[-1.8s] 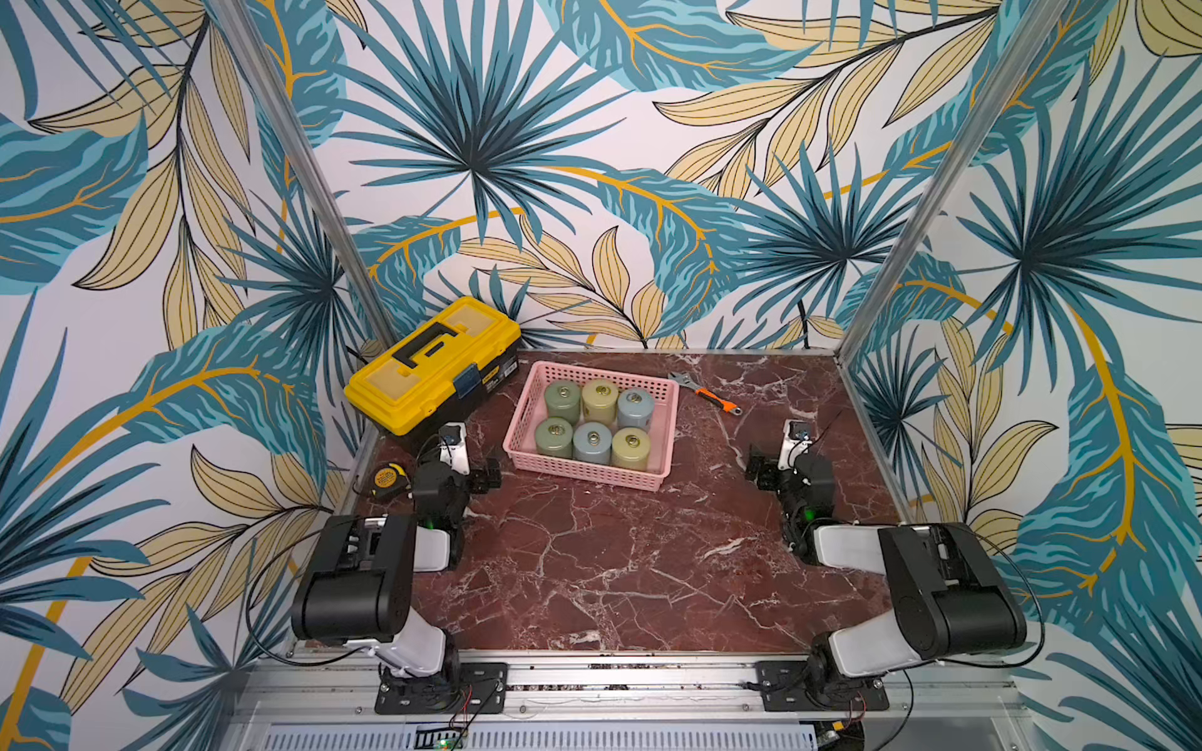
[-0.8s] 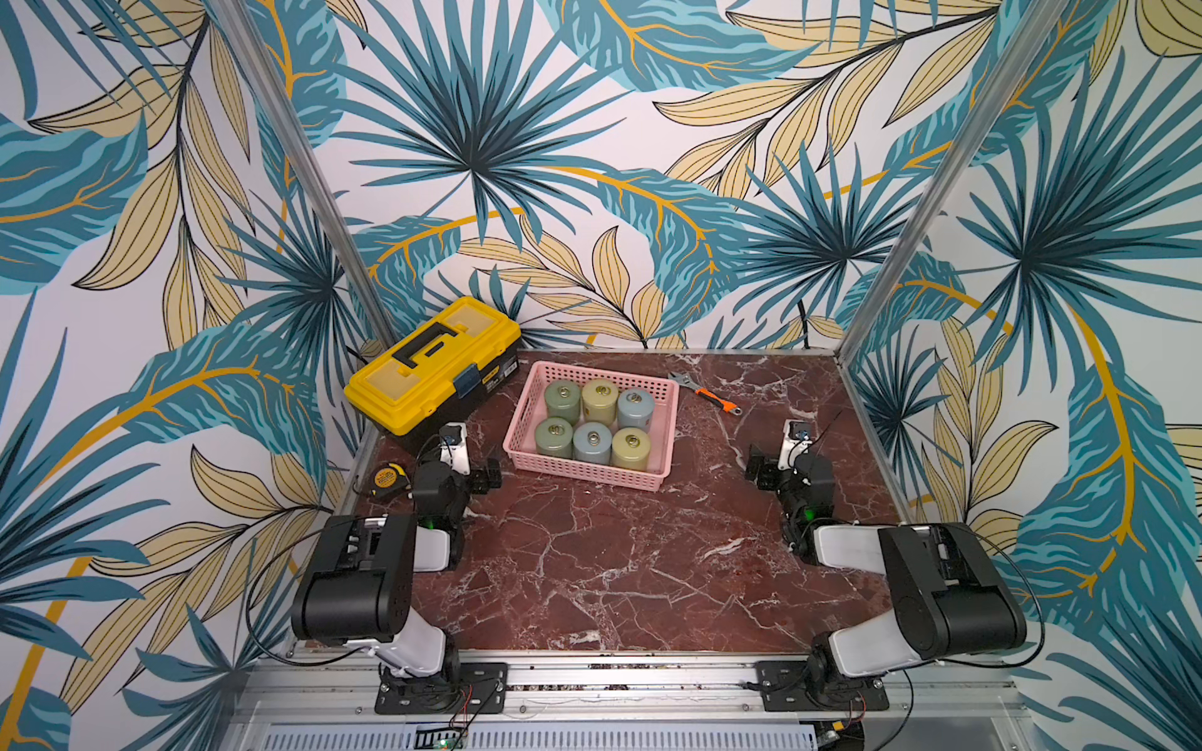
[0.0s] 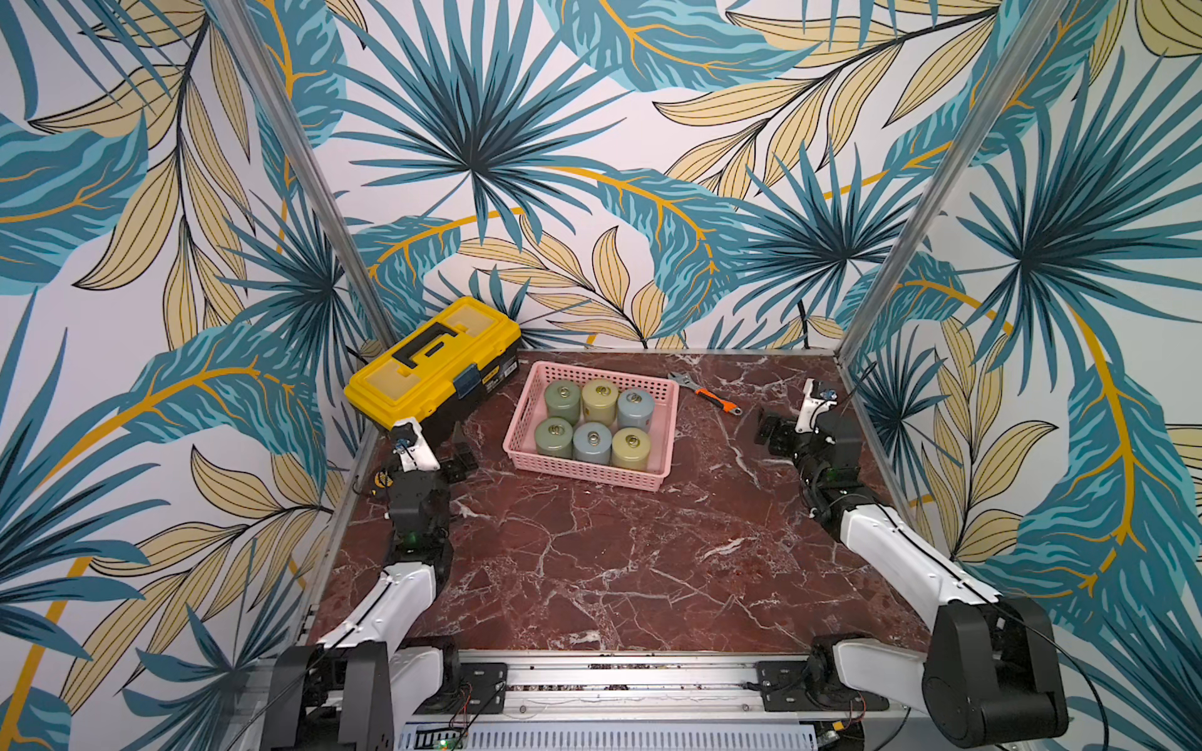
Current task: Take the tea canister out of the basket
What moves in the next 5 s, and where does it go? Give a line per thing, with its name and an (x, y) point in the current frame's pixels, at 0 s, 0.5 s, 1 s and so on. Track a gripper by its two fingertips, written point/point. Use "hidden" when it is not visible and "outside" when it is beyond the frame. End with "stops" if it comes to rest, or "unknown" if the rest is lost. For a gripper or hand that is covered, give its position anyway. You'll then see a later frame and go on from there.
robot's left gripper: (406, 439)/(458, 425) (428, 425)/(474, 409) (459, 421)/(500, 408) (481, 414)/(519, 404) (495, 414)/(525, 406) (509, 413)/(527, 408) (518, 412)/(524, 410) (521, 413)/(526, 411) (527, 431)/(532, 429) stops
robot's right gripper: (761, 409)/(809, 416) (730, 408)/(770, 418) (680, 417)/(722, 424) (664, 418)/(704, 424) (664, 418)/(693, 423) (664, 421)/(687, 426) (667, 423)/(680, 425) (670, 424)/(677, 425) (687, 436)/(693, 438) (681, 439)/(697, 441) (680, 447)/(686, 448)

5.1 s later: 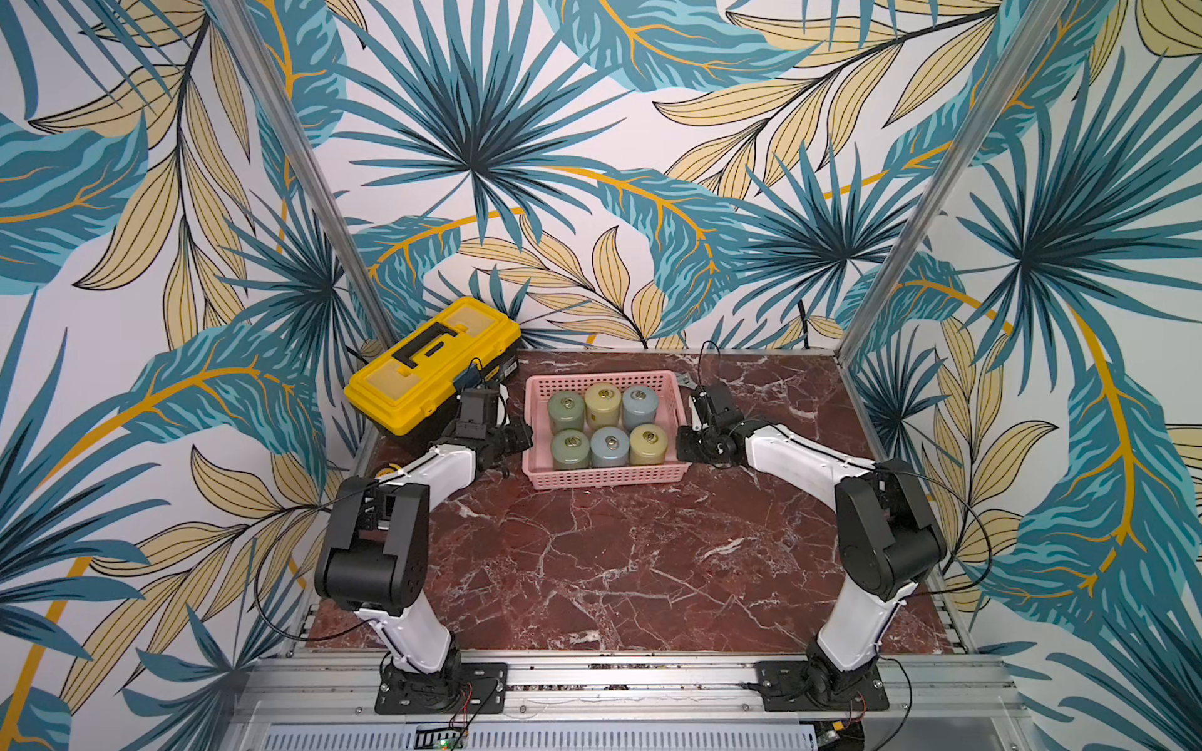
pink plastic basket: (605, 430) (612, 441) (619, 449) (626, 457) stops
yellow tea canister: (648, 445) (655, 458) (662, 468) (670, 477) stops
green tea canister: (569, 451) (577, 462) (583, 472) (589, 481) stops
blue tea canister: (608, 447) (616, 460) (622, 470) (628, 479) stops
green tea canister: (567, 411) (575, 422) (580, 431) (585, 440) stops
yellow tea canister: (603, 406) (610, 417) (617, 425) (623, 433) stops
blue tea canister: (640, 407) (648, 417) (654, 426) (660, 436) stops
robot's left gripper: (527, 433)/(532, 431) (534, 442)/(539, 440) (542, 457)/(547, 455) (543, 460)/(550, 458) (525, 447)/(564, 437) (514, 450)/(557, 448) stops
robot's right gripper: (680, 447)/(686, 448) (690, 460)/(696, 460) (703, 477)/(709, 478) (704, 482)/(712, 483) (699, 475)/(735, 478) (688, 480)/(731, 471) (668, 480)/(707, 465) (658, 481)/(694, 462) (654, 486)/(690, 467) stops

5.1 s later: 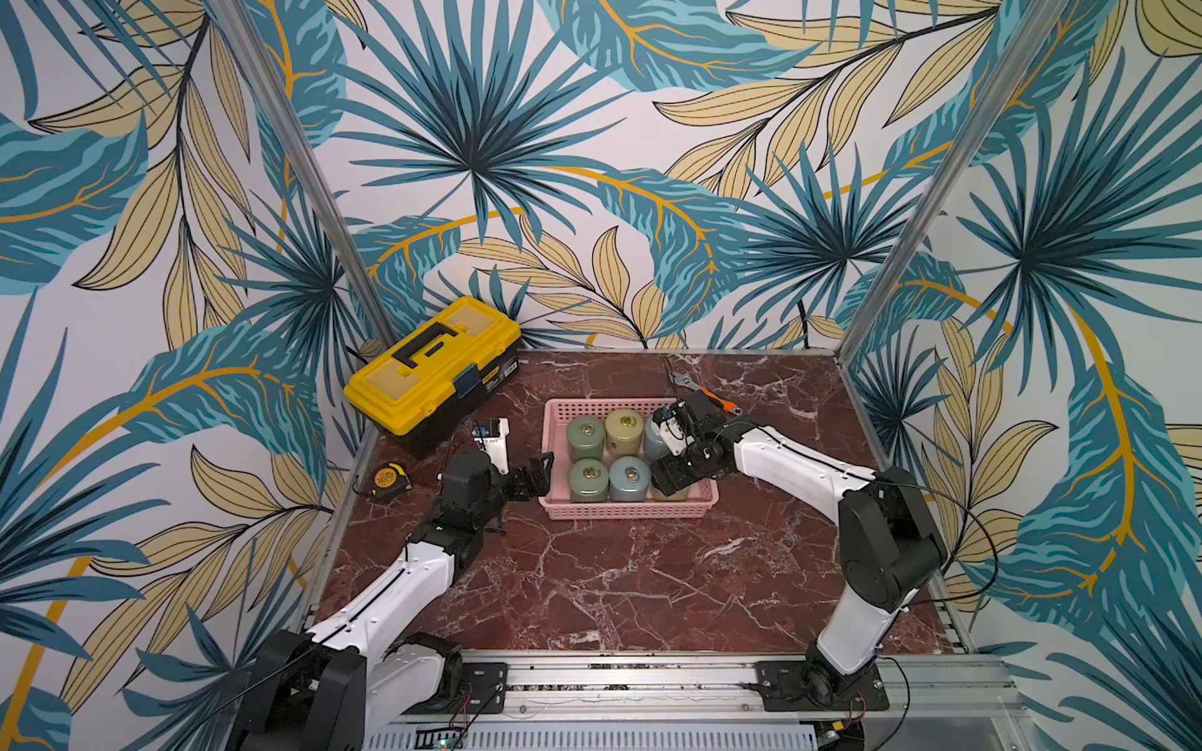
yellow tea canister: (672, 479) (676, 473) (680, 469) (679, 484) (669, 524) (658, 569) (651, 600) (646, 611) stops
robot's right gripper: (654, 483)/(686, 466) (660, 472)/(693, 455) (664, 466)/(699, 449) (662, 481)/(699, 461) (648, 532)/(685, 506) (637, 578)/(674, 548) (628, 611)/(666, 581) (623, 622)/(661, 593) (624, 625)/(662, 596) (619, 626)/(663, 593) (615, 608)/(661, 576)

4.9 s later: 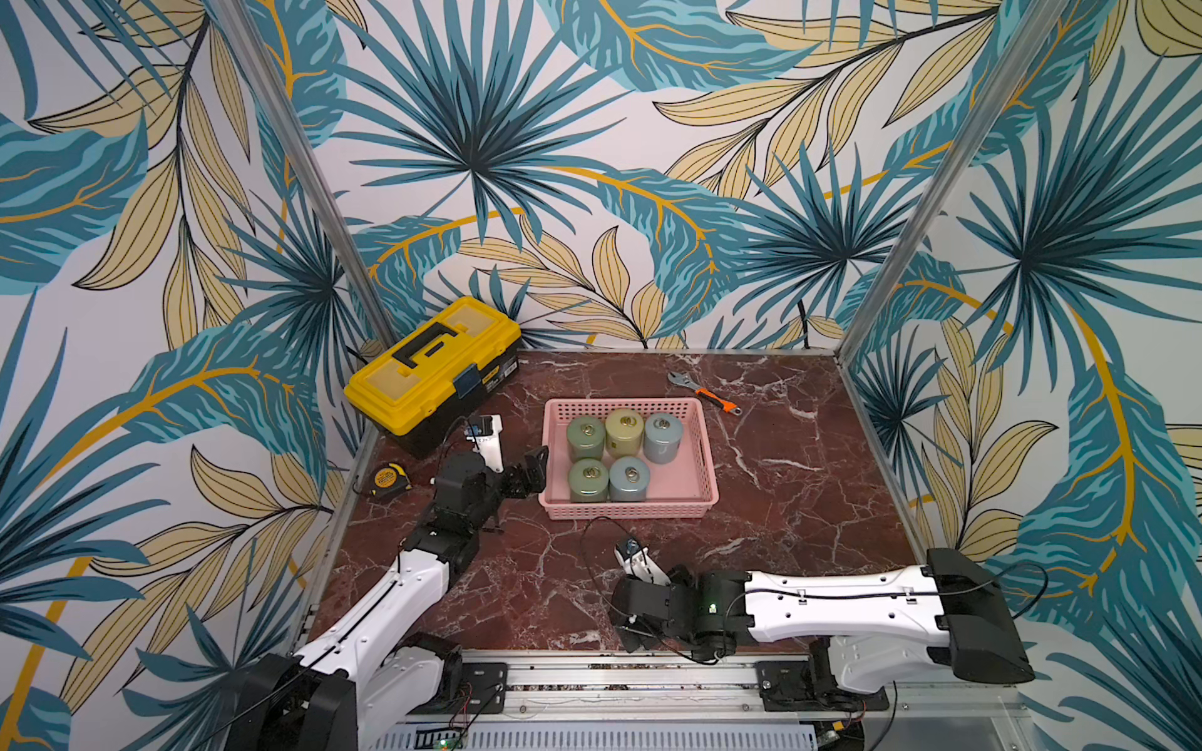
robot's left gripper: (501, 450)/(546, 449) (508, 451)/(552, 454) (525, 463)/(569, 469) (552, 469)/(596, 481) (561, 470)/(606, 486) (565, 473)/(609, 491) (564, 476)/(606, 493) (571, 473)/(607, 489) (571, 473)/(607, 488) (565, 464)/(603, 480) (559, 456)/(599, 472)
robot's right gripper: (617, 616)/(662, 584) (637, 551)/(684, 525) (689, 499)/(737, 485) (693, 491)/(739, 478) stops

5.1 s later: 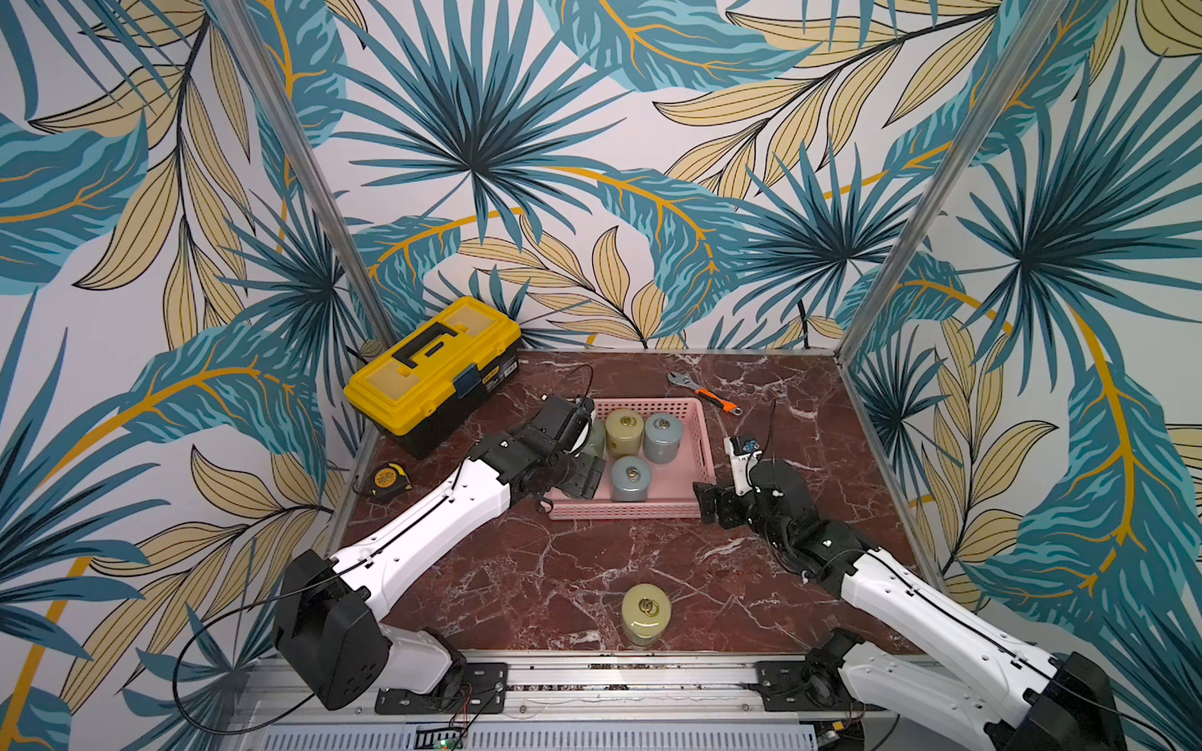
green tea canister: (580, 473) (584, 496) (588, 546) (586, 593) hidden hidden hidden hidden hidden (582, 616) (582, 616)
robot's left gripper: (558, 458)/(599, 475) (565, 476)/(607, 496) (567, 521)/(610, 546) (560, 561)/(603, 588) (560, 588)/(602, 616) (559, 599)/(601, 625) (557, 603)/(600, 627) (556, 602)/(606, 627) (560, 588)/(612, 614) (550, 547)/(603, 568) (545, 497)/(597, 509)
robot's right gripper: (694, 485)/(741, 473) (700, 483)/(748, 472) (702, 482)/(749, 472) (703, 482)/(752, 472) (704, 482)/(752, 471) (704, 482)/(752, 471) (703, 482)/(752, 471) (701, 483)/(749, 472) (689, 485)/(734, 471) (666, 488)/(708, 471) (637, 489)/(680, 469)

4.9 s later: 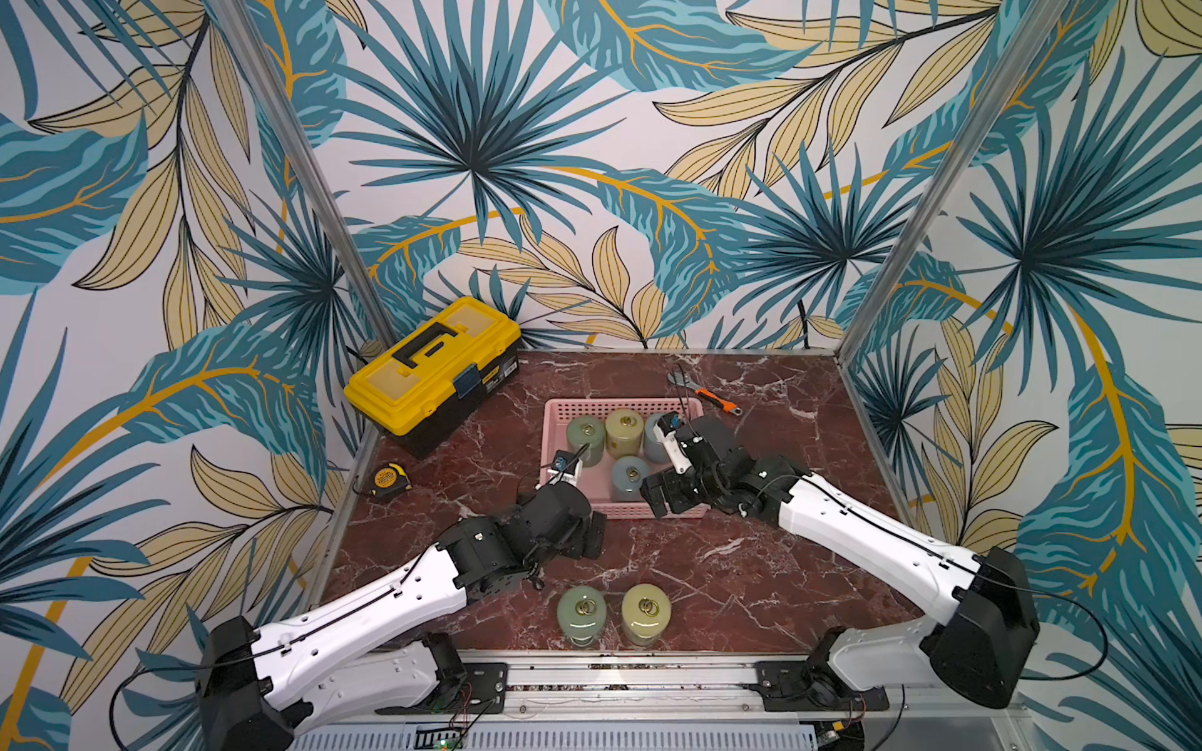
blue tea canister: (629, 481) (629, 481) (629, 481) (629, 481) (629, 481) (629, 481) (631, 477) (638, 472) (652, 479) (667, 488) (680, 515)
robot's left gripper: (549, 505)/(602, 519) (522, 474)/(572, 478) (500, 474)/(546, 473) stops
robot's right gripper: (642, 491)/(685, 472) (621, 478)/(664, 460) (609, 477)/(651, 459) (609, 480)/(651, 463) (611, 483)/(647, 468) (611, 483)/(647, 468) (614, 476)/(650, 461) (619, 466)/(657, 451) (630, 460)/(670, 445) (648, 484)/(689, 467) (663, 516)/(705, 499)

